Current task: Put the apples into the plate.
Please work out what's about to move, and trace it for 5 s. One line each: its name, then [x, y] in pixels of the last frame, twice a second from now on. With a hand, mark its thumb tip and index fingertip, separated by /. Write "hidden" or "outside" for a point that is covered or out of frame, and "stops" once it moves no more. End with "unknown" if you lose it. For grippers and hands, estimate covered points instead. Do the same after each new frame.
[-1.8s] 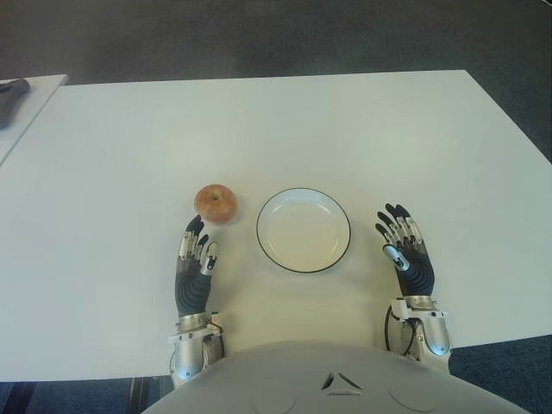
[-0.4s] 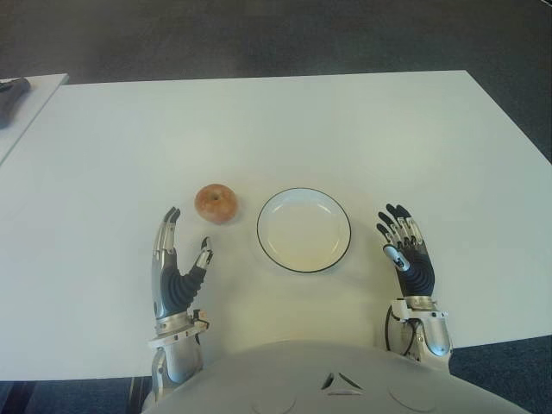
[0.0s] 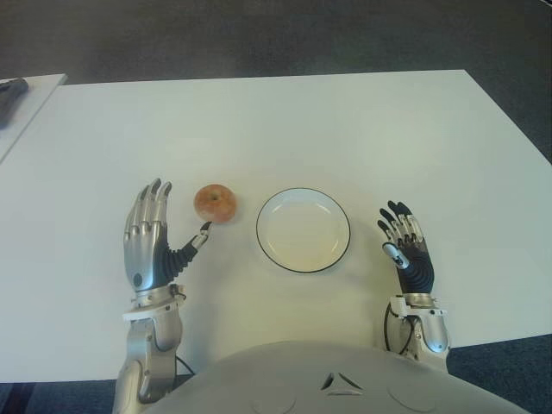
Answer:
red-yellow apple: [216, 204] [216, 204] [216, 204] [216, 204] [216, 203] [216, 201] [216, 200] [216, 199] [216, 197] stops
left robot hand: [210, 223]/[169, 183] [219, 210]/[189, 162] [224, 203]/[207, 154] [235, 206]/[220, 158] [244, 209]/[231, 162] [248, 208]/[236, 163] [251, 207]/[237, 162] [253, 205]/[236, 161] [252, 204]/[233, 173] [253, 199]/[233, 176] [253, 198]/[232, 176]

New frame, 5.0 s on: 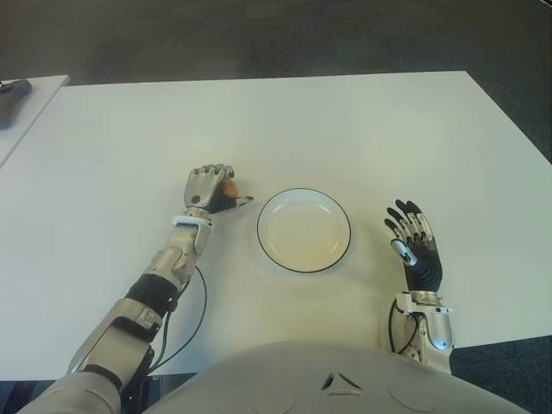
red-yellow apple: [217, 192] [218, 198] [218, 203] [217, 200] [216, 191] [223, 190] [248, 200] [268, 207] [277, 211] [283, 214] [287, 216]
left robot hand: [253, 198]/[232, 176] [253, 206]/[233, 182] [254, 214]/[235, 189] [254, 213]/[235, 186] [255, 204]/[235, 176] [262, 207]/[243, 174] [286, 220]/[271, 183] [305, 230]/[291, 191] [313, 234]/[300, 196] [318, 237]/[306, 199] [322, 239]/[310, 203]

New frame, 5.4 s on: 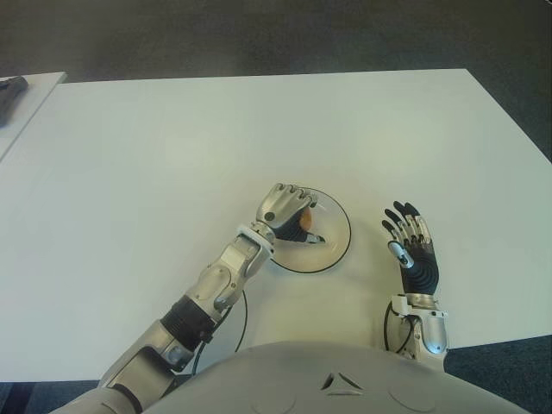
left robot hand: [324, 241]/[313, 205] [330, 241]/[321, 198] [335, 241]/[329, 187] [335, 240]/[329, 185] [336, 238]/[329, 183] [308, 226]/[292, 172] [281, 214]/[255, 161] [258, 218]/[225, 173] [238, 225]/[205, 195] [231, 232]/[202, 211] [230, 239]/[202, 220]

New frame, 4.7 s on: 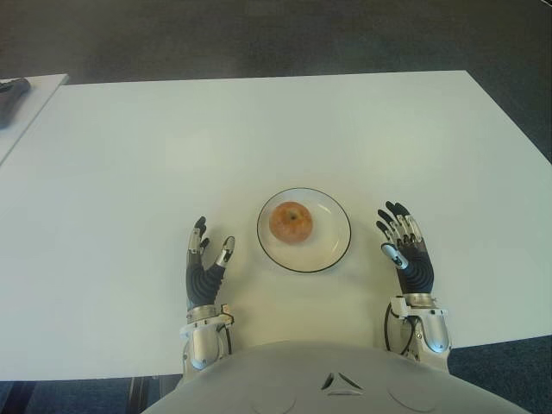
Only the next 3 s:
right robot hand: [382, 245]/[377, 222] [383, 247]/[378, 223] [384, 248]/[379, 224] [385, 250]/[380, 226] [384, 251]/[380, 228] [382, 255]/[377, 229] [380, 260]/[376, 231]

